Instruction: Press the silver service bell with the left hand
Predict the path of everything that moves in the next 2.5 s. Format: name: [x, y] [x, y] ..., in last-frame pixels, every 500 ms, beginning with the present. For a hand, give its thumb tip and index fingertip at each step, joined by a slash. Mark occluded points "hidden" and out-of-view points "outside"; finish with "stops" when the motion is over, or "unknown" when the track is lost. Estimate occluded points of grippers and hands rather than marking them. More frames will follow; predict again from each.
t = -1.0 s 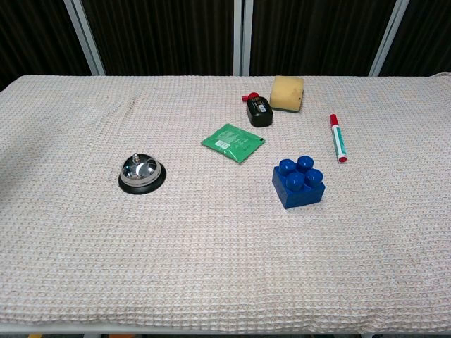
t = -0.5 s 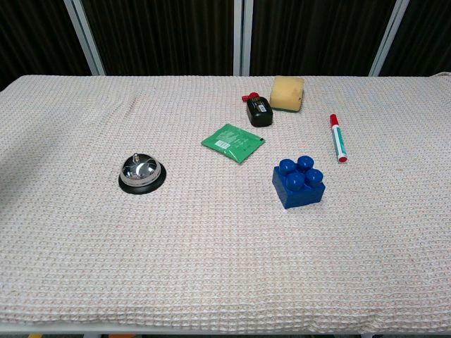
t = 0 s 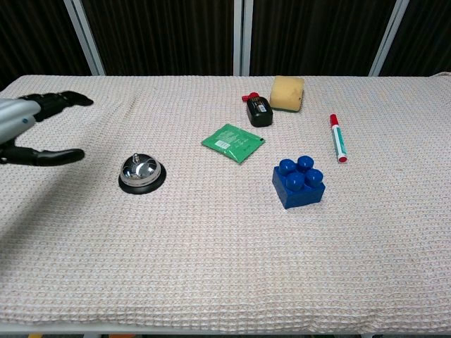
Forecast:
left robot hand: [82, 154]/[92, 103] [141, 184]/[148, 135] [154, 192]/[159, 143] [155, 189]/[160, 140] [151, 185]/[155, 136] [142, 168]/[146, 119]

